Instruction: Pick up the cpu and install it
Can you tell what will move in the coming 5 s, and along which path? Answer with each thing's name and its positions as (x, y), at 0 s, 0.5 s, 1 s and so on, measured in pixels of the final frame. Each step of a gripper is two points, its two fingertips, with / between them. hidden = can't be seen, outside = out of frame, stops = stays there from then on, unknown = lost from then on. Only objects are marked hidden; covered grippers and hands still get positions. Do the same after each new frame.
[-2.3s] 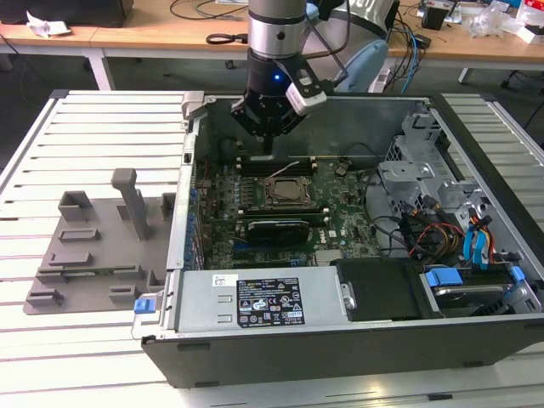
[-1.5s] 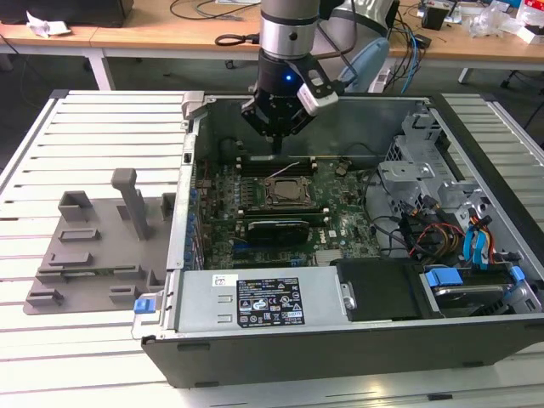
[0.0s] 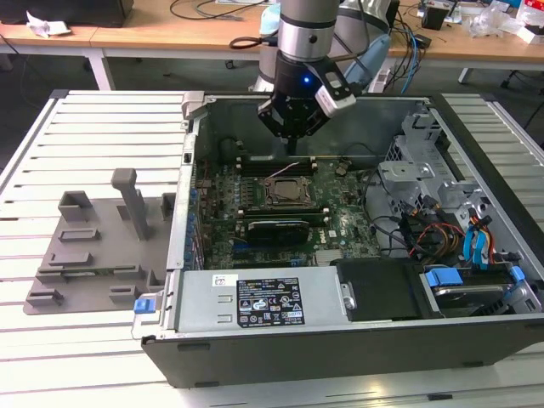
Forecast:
gripper: (290, 155)/(290, 155) (294, 159)/(293, 159) (286, 161)/(286, 161) (285, 162)/(285, 162) (285, 163)/(285, 163) (284, 166)/(284, 166) (284, 169)/(284, 169) (283, 169)/(283, 170) (284, 171)/(283, 171) (286, 172)/(285, 172) (290, 174)/(290, 174)

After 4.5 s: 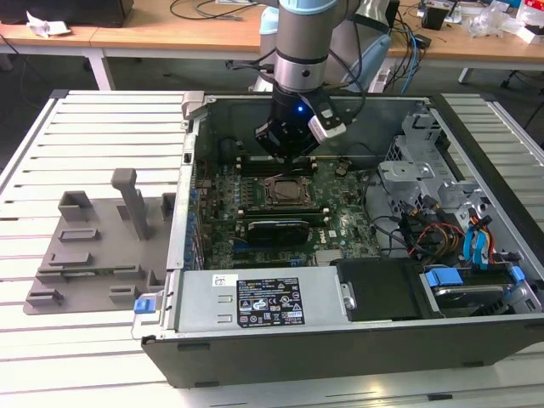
gripper: (286, 172)/(285, 172) (290, 174)/(290, 174) (294, 177)/(293, 177) (294, 176)/(294, 176) (295, 175)/(294, 175) (295, 178)/(295, 178) (296, 181)/(296, 181) (296, 182)/(296, 182) (297, 177)/(297, 177) (298, 174)/(297, 174) (298, 171)/(298, 171)

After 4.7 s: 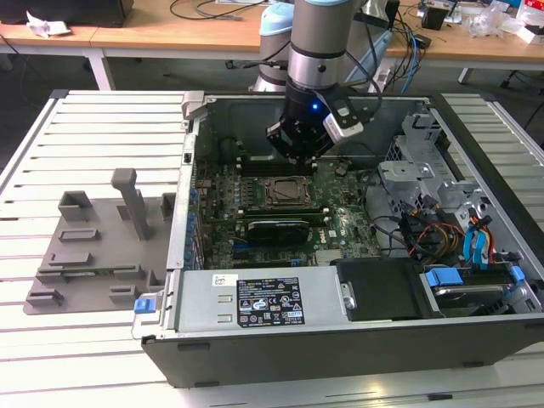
gripper: (298, 173)/(298, 173) (299, 170)/(298, 170) (299, 167)/(299, 167) (300, 163)/(299, 163) (300, 160)/(300, 160) (300, 160)/(300, 160) (300, 160)/(300, 160) (301, 162)/(300, 162) (302, 168)/(302, 168) (303, 172)/(302, 172) (303, 173)/(303, 173)

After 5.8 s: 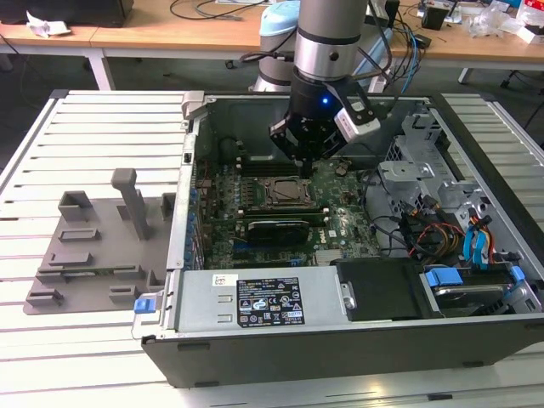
gripper: (304, 177)/(303, 177) (304, 180)/(304, 180) (302, 180)/(301, 180) (301, 188)/(301, 188) (301, 192)/(301, 192) (301, 194)/(301, 194) (300, 198)/(300, 198) (293, 201)/(292, 201) (287, 199)/(286, 199) (279, 204)/(279, 204) (272, 206)/(272, 206)

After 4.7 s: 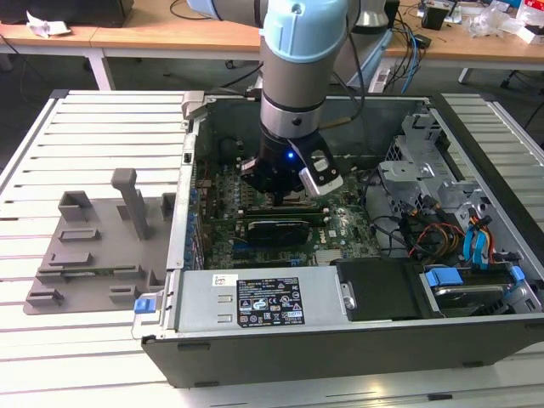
gripper: (277, 204)/(276, 204) (269, 207)/(269, 208) (265, 208)/(264, 208) (263, 207)/(262, 207) (263, 206)/(262, 206) (268, 202)/(268, 202) (270, 199)/(269, 199) (270, 200)/(269, 200) (270, 203)/(270, 203) (271, 202)/(271, 202) (276, 198)/(276, 198)

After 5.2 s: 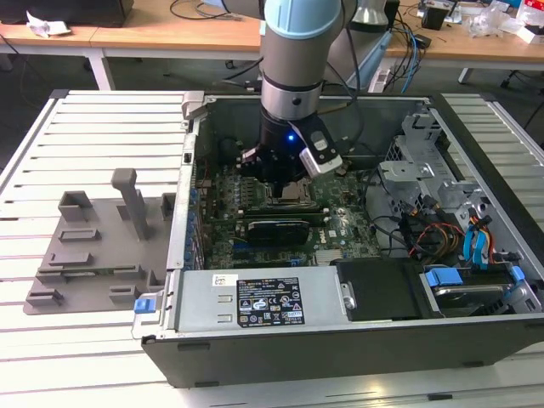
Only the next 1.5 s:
gripper: (277, 196)/(277, 196) (278, 193)/(278, 193) (279, 189)/(279, 189) (281, 184)/(280, 184)

